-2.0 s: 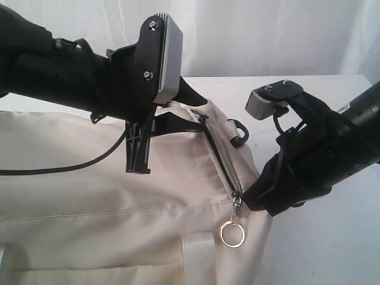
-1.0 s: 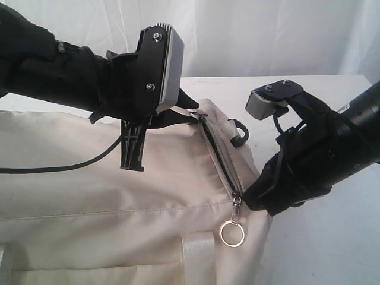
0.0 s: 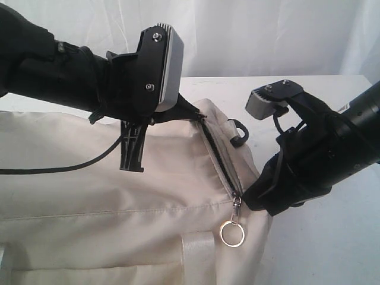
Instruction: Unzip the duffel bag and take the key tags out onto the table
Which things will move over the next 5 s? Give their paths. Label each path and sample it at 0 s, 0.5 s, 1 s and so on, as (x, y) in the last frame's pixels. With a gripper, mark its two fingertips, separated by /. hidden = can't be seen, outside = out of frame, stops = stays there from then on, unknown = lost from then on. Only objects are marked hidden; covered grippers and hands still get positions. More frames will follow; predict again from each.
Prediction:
robot's left gripper: (194, 68)/(194, 72) (182, 32)/(183, 37) (180, 26)/(182, 30) (190, 43)/(191, 48) (187, 40)/(189, 44) (174, 46)/(177, 48) (148, 59)/(150, 60) (140, 66)/(142, 68) (138, 66)/(141, 67) (138, 44)/(140, 46) (134, 39)/(136, 41)
robot's right gripper: (244, 202)/(247, 199) (241, 196)/(244, 193) (232, 178)/(252, 159) (203, 124)/(231, 107) (201, 136)/(203, 134) (204, 144)/(206, 142) (205, 140)/(206, 138) (205, 136)/(211, 130) (169, 68)/(202, 50) (149, 106)/(173, 90) (164, 102)/(166, 100)

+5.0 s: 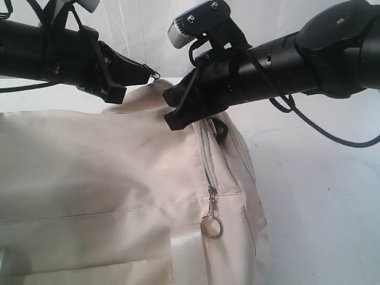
beige duffel bag: (131, 192) (129, 191) (129, 191) (129, 188) (129, 186) (129, 183) (131, 182) (132, 182) (132, 180) (131, 184) (130, 187)
robot's left gripper: (134, 39)/(136, 41) (130, 46)/(132, 47) (101, 62)/(103, 62) (85, 62)/(88, 63) (61, 59)/(63, 60) (27, 40)/(29, 41) outside/(2, 40) outside outside outside outside
robot's right gripper: (164, 102)/(166, 100) (176, 97)/(178, 95) (176, 93)/(177, 92) (181, 84)/(183, 83) (184, 90)/(186, 89) (189, 83)/(191, 82) (201, 81)/(203, 81) (204, 79)/(211, 77) (197, 72)/(224, 58) (137, 73)/(163, 32) (54, 116)/(74, 70)

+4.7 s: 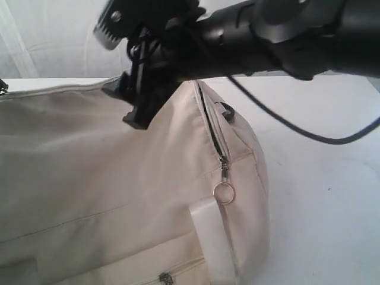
robot's left gripper: outside outside outside outside outside outside outside outside outside/(0, 43) outside/(7, 48) outside/(4, 50)
robot's right gripper: (104, 95)/(125, 49) (40, 116)/(60, 74) (44, 94)/(45, 92) (62, 83)/(63, 82) (57, 77)/(59, 75) (99, 51)/(101, 50) (92, 127)/(93, 125) (91, 154)/(97, 140) (69, 96)/(94, 68) (56, 138)/(78, 116) (58, 141)/(59, 138)

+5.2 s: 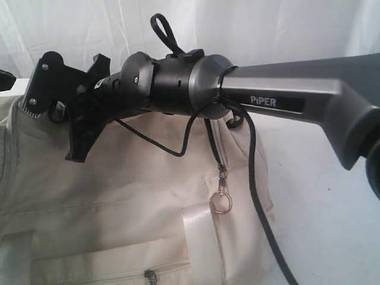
robot's left gripper: outside outside/(14, 52) (7, 57)/(22, 69) (11, 89)/(23, 102) (14, 134)/(26, 146) (13, 126)/(26, 137) outside/(13, 83) (3, 79)/(37, 91) (9, 82)/(42, 84) (10, 73)/(40, 76) outside
robot's right gripper: (63, 120)/(64, 117) (65, 139)/(65, 134) (54, 131)/(71, 98) (45, 110)/(71, 82) (43, 109)/(72, 86) (41, 155)/(61, 130) (49, 152)/(62, 134) (52, 148)/(59, 139) (53, 145)/(56, 141) (58, 141)/(60, 139) (62, 152)/(63, 151)

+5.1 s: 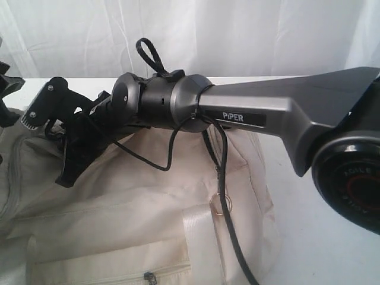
robot's left gripper: outside/(2, 58) (6, 52)/(25, 70) (15, 57)/(32, 73) (29, 83)/(48, 101) (33, 90)/(41, 98) (25, 81)/(32, 89) (22, 86)/(24, 87) outside/(24, 71) outside/(4, 53) (21, 76)/(38, 79) (30, 111)/(47, 125)
robot's right gripper: (62, 152)/(63, 151) (59, 140)/(60, 138) (61, 128)/(62, 127) (62, 128)/(62, 126) (62, 127)/(63, 125) (69, 122)/(70, 121) (77, 127)/(77, 125) (90, 122)/(91, 121) (68, 129)/(69, 128) (73, 146)/(73, 144) (77, 147)/(85, 125)

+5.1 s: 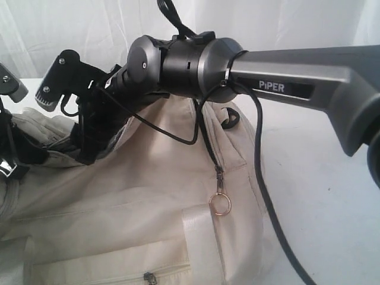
robot's left gripper: (30, 113)/(47, 126) (30, 114)/(46, 128) (29, 114)/(46, 128) (27, 110)/(44, 124) (11, 84)/(32, 97) (12, 66)/(32, 84) outside/(12, 65) outside/(15, 77) (8, 54)/(21, 81) (24, 59)/(34, 86) (16, 50)/(27, 77)
robot's right gripper: (72, 145)/(85, 115) (57, 163)/(71, 131) (65, 160)/(74, 132) (65, 136)/(66, 132) (59, 109)/(61, 105) (61, 105)/(62, 101) (61, 105)/(63, 101) (61, 104)/(63, 100) (61, 105)/(62, 101) (62, 106)/(64, 102) (77, 102)/(79, 99)

